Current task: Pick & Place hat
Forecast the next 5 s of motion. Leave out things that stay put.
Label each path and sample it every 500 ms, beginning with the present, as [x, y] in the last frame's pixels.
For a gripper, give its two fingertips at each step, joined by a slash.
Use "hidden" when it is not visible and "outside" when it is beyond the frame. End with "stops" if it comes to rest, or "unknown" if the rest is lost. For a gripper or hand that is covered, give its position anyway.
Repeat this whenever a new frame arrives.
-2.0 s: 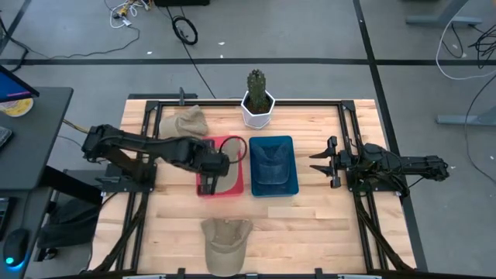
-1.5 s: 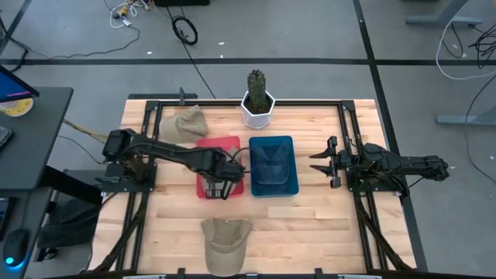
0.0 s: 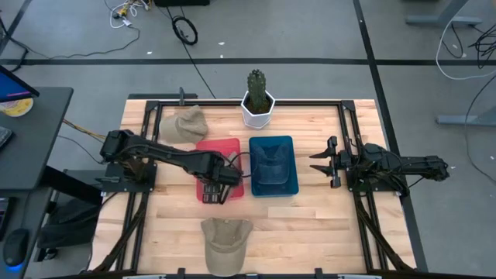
tan baseball cap: [226, 246] [226, 246] [226, 246] [226, 246] [226, 246] [225, 241] [223, 227] [220, 213] [219, 199] [219, 185] [219, 177]
robot's left gripper: [217, 176]/[216, 186] [221, 205]/[219, 216] [220, 230]/[217, 242] [224, 245]/[220, 256] [227, 240]/[224, 251] [227, 245]/[224, 254] [222, 249]/[222, 249] [218, 236]/[218, 236] [218, 188]/[218, 189] [221, 175]/[221, 175] [221, 180]/[221, 181]

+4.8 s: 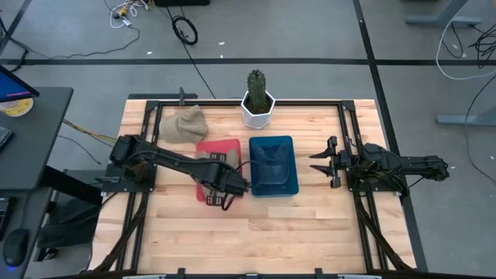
robot's left gripper: [220, 179]/[220, 179] [220, 181]/[220, 181] [216, 178]/[215, 182] [213, 167]/[213, 177] [195, 125]/[199, 134] [186, 119]/[187, 127] [180, 118]/[180, 126] [180, 120]/[179, 128] [183, 122]/[182, 129] [183, 127]/[182, 132] [180, 118]/[180, 119]

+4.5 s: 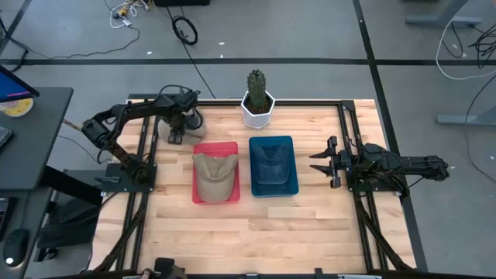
tan baseball cap: [183, 127] [180, 120] [181, 121] [186, 134] [192, 146] [204, 162] [216, 167] [217, 171] [216, 175] stops
robot's left gripper: [183, 127]/[182, 132] [180, 118]/[180, 119] [186, 116]/[186, 116] [195, 126]/[195, 126] [196, 142]/[196, 142] [209, 159]/[209, 159] [223, 168]/[223, 168] [219, 172]/[219, 172] [218, 175]/[218, 175] [222, 177]/[222, 177] [222, 178]/[222, 179]

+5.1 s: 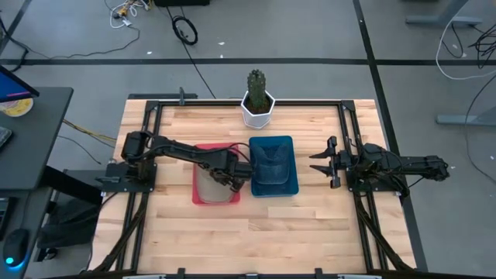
robot's left gripper: [222, 178]/[223, 179] [225, 173]/[231, 178] [229, 165]/[231, 166] [240, 164]/[240, 164] [237, 169]/[237, 169] [238, 165]/[238, 165] [223, 169]/[223, 169] [217, 168]/[217, 168] [199, 165]/[199, 165] [212, 169]/[212, 169] [204, 167]/[204, 167]

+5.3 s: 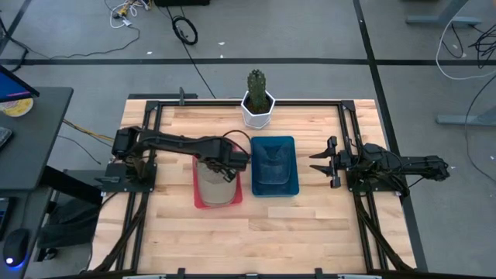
robot's left gripper: [216, 163]/[216, 163] [239, 162]/[239, 162] [242, 165]/[242, 165] [247, 168]/[247, 169] [244, 199]/[244, 199] [239, 206]/[239, 206] [230, 194]/[230, 195] [214, 171]/[214, 171] [211, 171]/[211, 171] [201, 165]/[201, 165] [178, 168]/[178, 169]

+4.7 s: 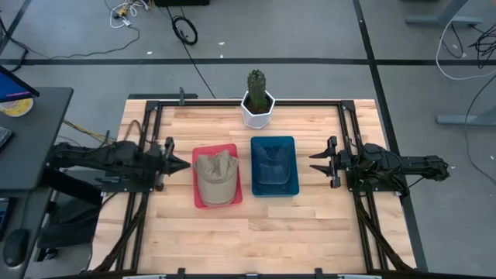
robot's left gripper: [191, 165]/[191, 165] [180, 169]/[180, 169] [186, 171]/[185, 172] [191, 176]/[191, 176] stops

